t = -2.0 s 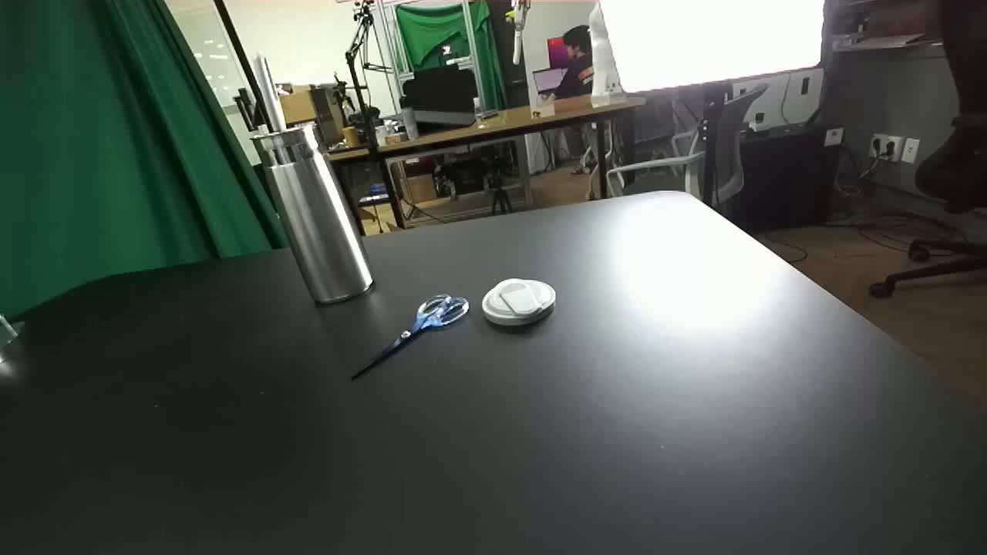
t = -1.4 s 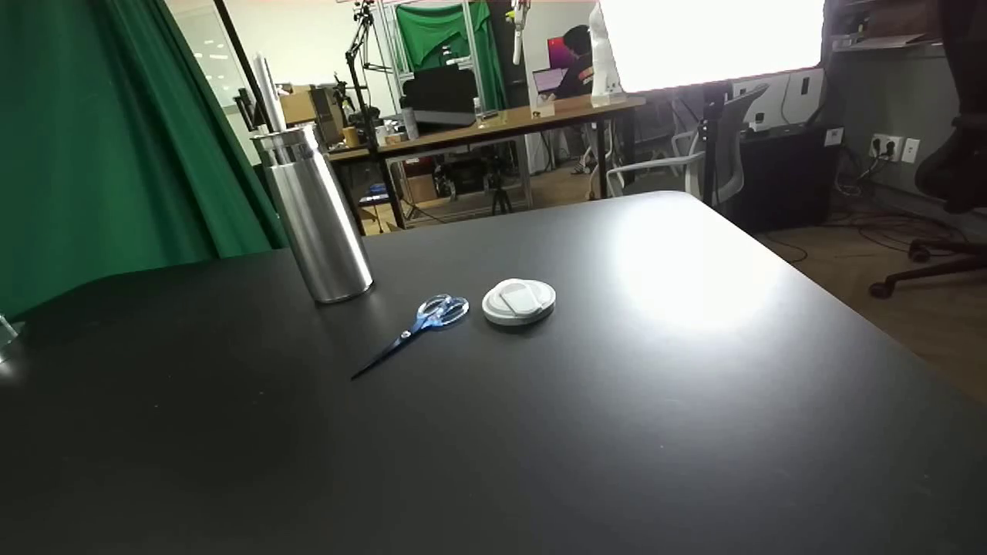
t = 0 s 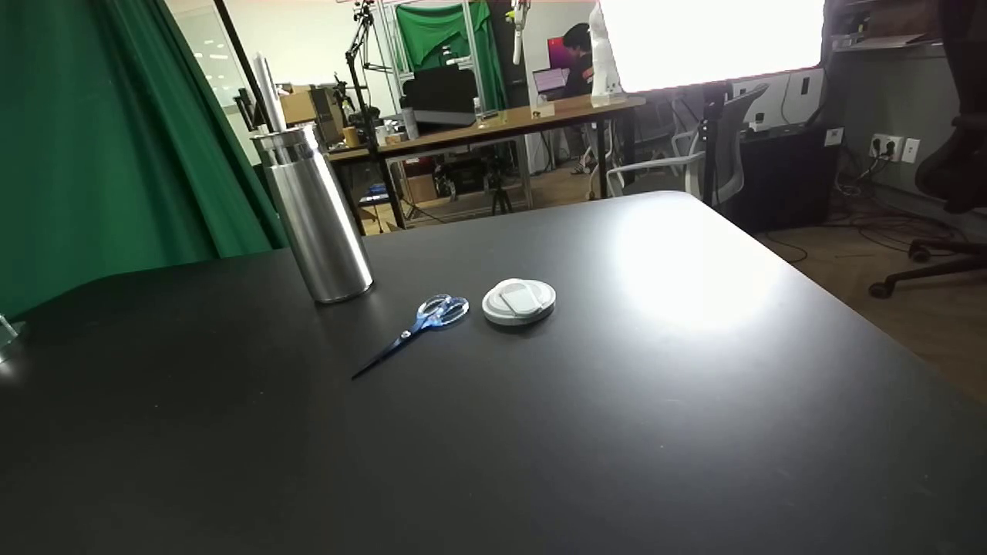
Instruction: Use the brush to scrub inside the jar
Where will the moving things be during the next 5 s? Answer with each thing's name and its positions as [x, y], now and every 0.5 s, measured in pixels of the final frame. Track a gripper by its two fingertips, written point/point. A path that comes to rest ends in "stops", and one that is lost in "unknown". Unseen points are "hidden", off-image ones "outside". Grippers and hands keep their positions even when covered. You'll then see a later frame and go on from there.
white-handled brush: [293, 159] [293, 159] [293, 159] [293, 159] [293, 159] [293, 159] [294, 159] [296, 159] [287, 117] [266, 74] [284, 122]
black two-finger gripper: outside outside [207, 55]/[284, 49] [212, 54]/[289, 49] [217, 59]/[292, 53] [246, 84]/[307, 78] [256, 91]/[298, 86] [262, 93]/[284, 90] [251, 46]/[265, 43] outside [239, 55]/[254, 52]

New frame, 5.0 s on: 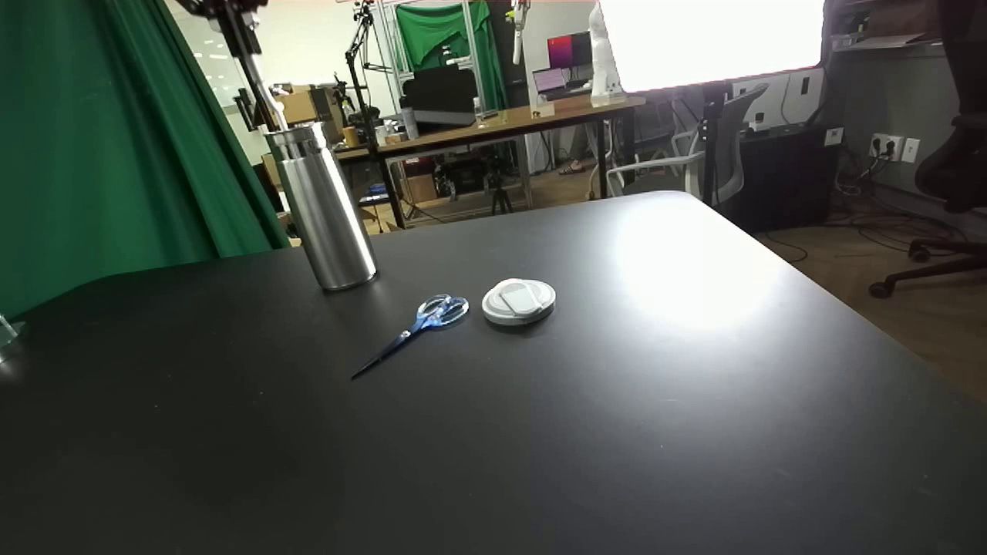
stainless steel jar: [321, 207] [322, 210] [323, 210] [325, 209] [325, 208] [326, 208] [336, 200] stops
white-handled brush: [284, 122] [294, 164] [291, 150] [286, 121] [302, 183] [300, 164] [290, 82] [308, 123] [321, 168] [319, 156] [308, 116]
black two-finger gripper: [239, 55]/[254, 52] [258, 99]/[274, 95] [254, 84]/[269, 80] [244, 53]/[259, 50] [265, 119]/[281, 114] [263, 101]/[280, 96] [248, 12]/[264, 9] [270, 59]/[285, 55] [287, 105]/[301, 102] [285, 92]/[299, 89] [271, 49]/[285, 46]

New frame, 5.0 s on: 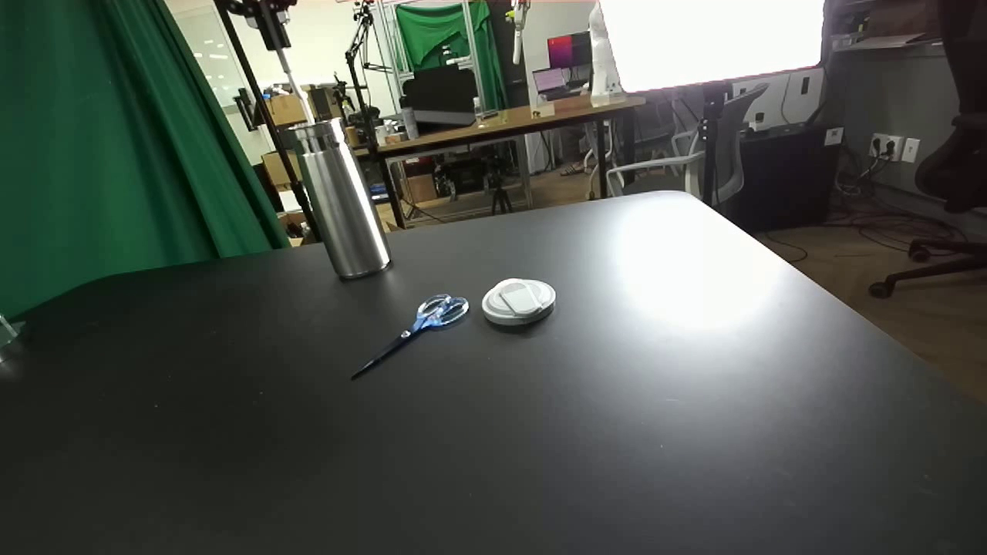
white-handled brush: [308, 116] [311, 127] [322, 156] [328, 167] [330, 177] [331, 178] [328, 170] [305, 118] [286, 77] [292, 99] [318, 123]
black two-finger gripper: [271, 49]/[285, 46] [274, 62]/[289, 59] [290, 93]/[304, 89] [296, 104]/[310, 101] [298, 114]/[311, 111] [299, 115]/[311, 112] [296, 106]/[310, 103] [270, 52]/[284, 49] [246, 8]/[262, 5] [248, 33]/[264, 30] [274, 62]/[290, 59]

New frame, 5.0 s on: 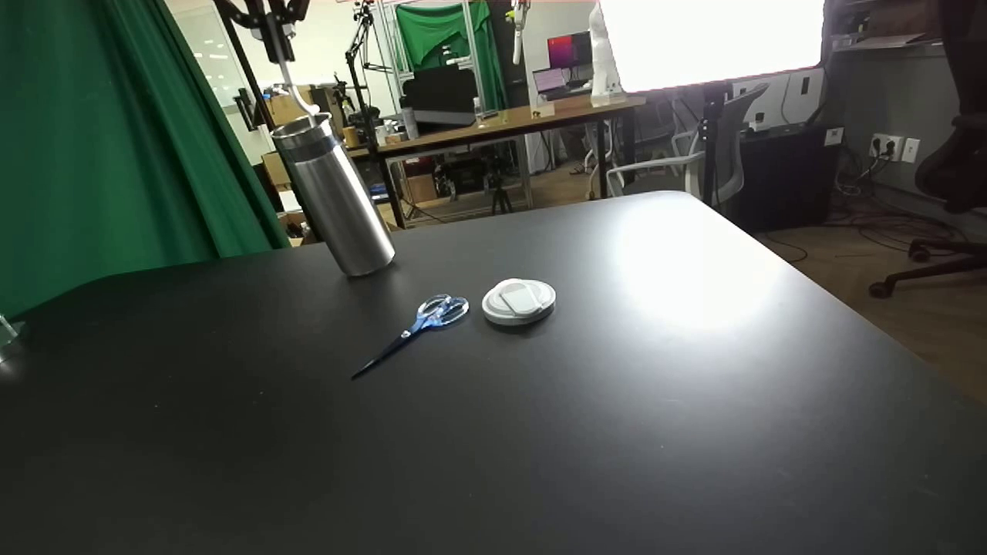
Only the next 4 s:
stainless steel jar: [335, 196] [346, 194] [355, 193] [364, 191] stops
white-handled brush: [318, 123] [335, 125] [345, 128] [340, 140] [333, 164] [334, 163] [327, 117] [326, 111] [338, 150]
black two-finger gripper: [274, 62]/[290, 59] [295, 63]/[309, 60] [308, 65]/[322, 62] [305, 77]/[319, 73] [298, 101]/[312, 98] [297, 102]/[312, 97] [287, 54]/[302, 49] [264, 14]/[305, 6] [251, 12]/[324, 0]

